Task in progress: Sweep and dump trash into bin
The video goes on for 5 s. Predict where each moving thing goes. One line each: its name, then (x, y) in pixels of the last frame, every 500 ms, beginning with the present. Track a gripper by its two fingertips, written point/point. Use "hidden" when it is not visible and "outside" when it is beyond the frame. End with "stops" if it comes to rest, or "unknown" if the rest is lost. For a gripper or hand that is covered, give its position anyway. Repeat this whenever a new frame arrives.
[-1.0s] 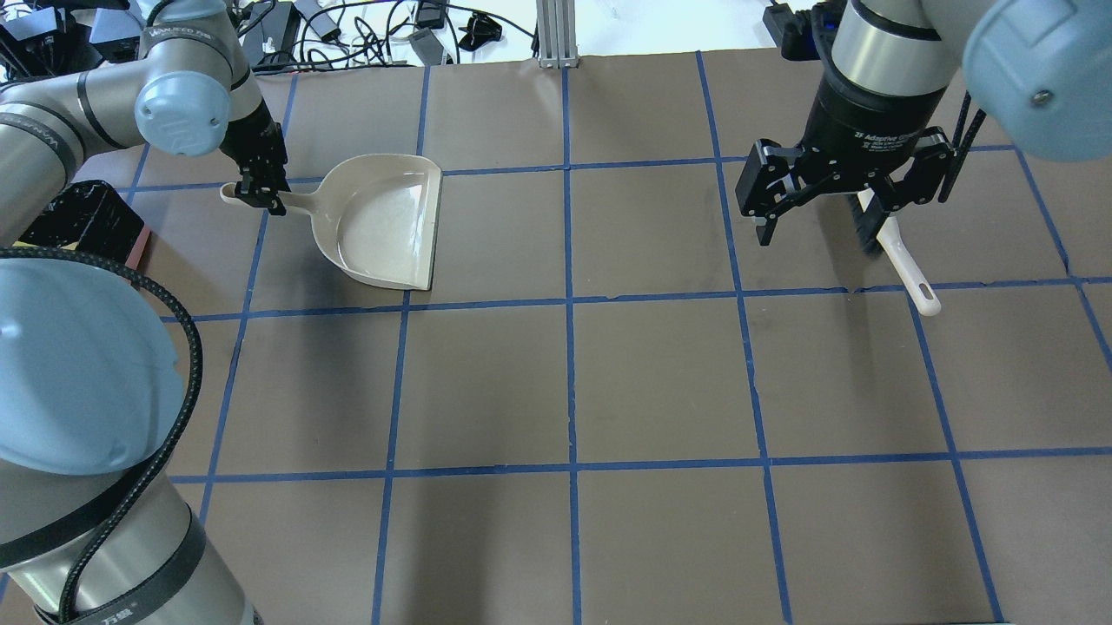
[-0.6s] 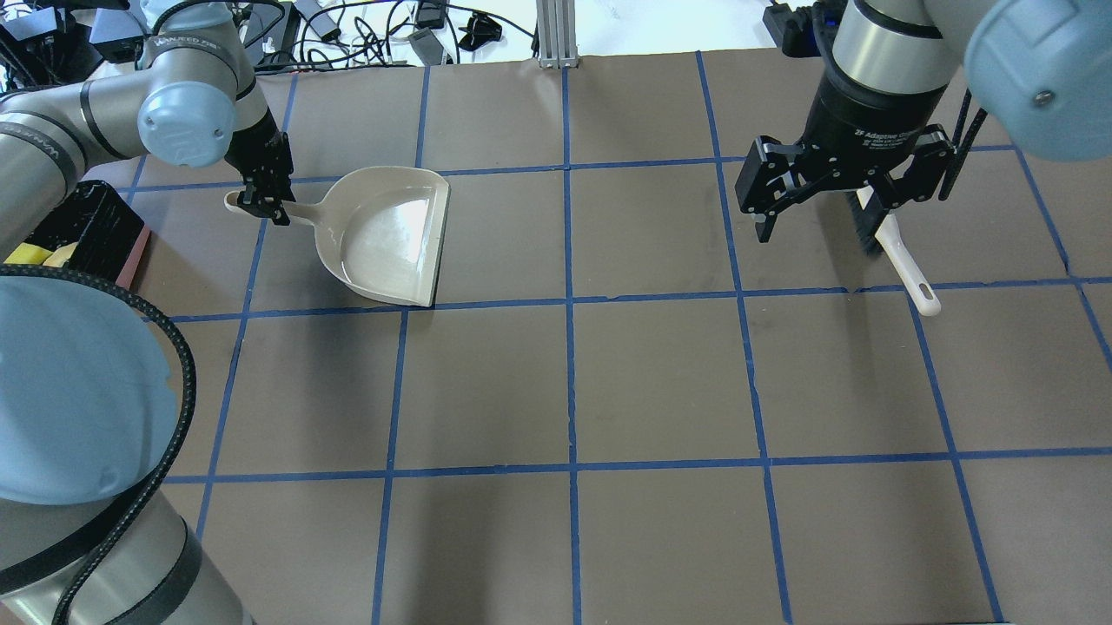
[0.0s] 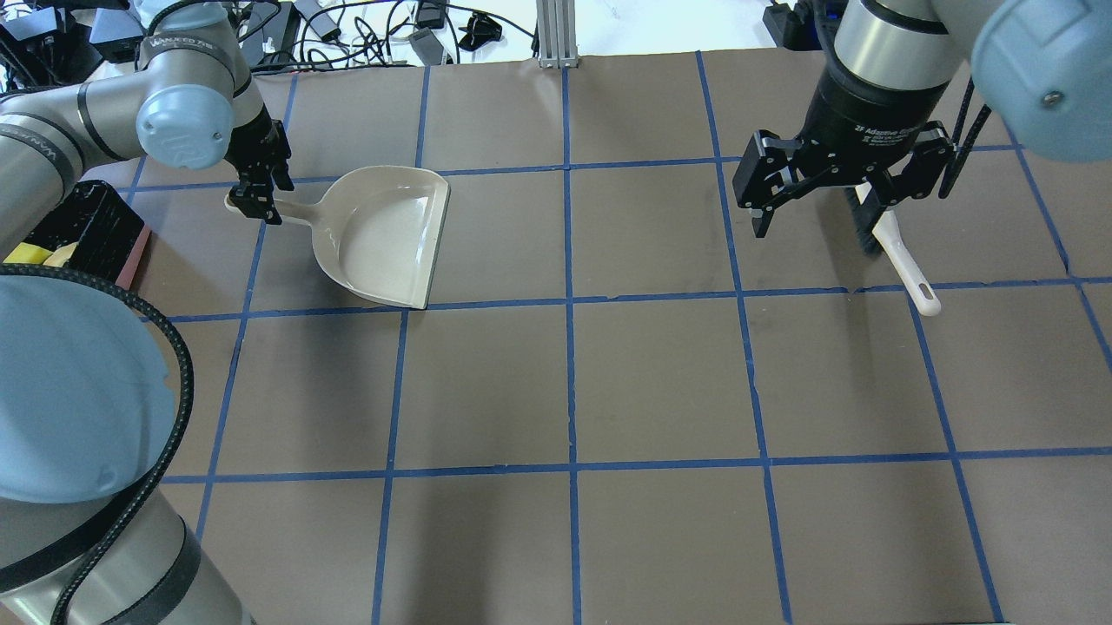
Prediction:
robot's left gripper: (277, 220)/(285, 197) (250, 202)/(266, 154) (170, 164)/(194, 111) (67, 147)/(108, 91) outside/(49, 113) (0, 176)/(74, 131) (55, 170)/(136, 140) (99, 186)/(184, 173) (194, 199)/(278, 199) (244, 203)/(331, 208) (256, 209)/(342, 217)
robot's right gripper: (760, 231)/(857, 227) (759, 226)/(856, 222) (752, 223)/(850, 221) (752, 222)/(850, 220) (775, 210)/(874, 206) (797, 212)/(895, 210) (791, 241)/(887, 240) stops

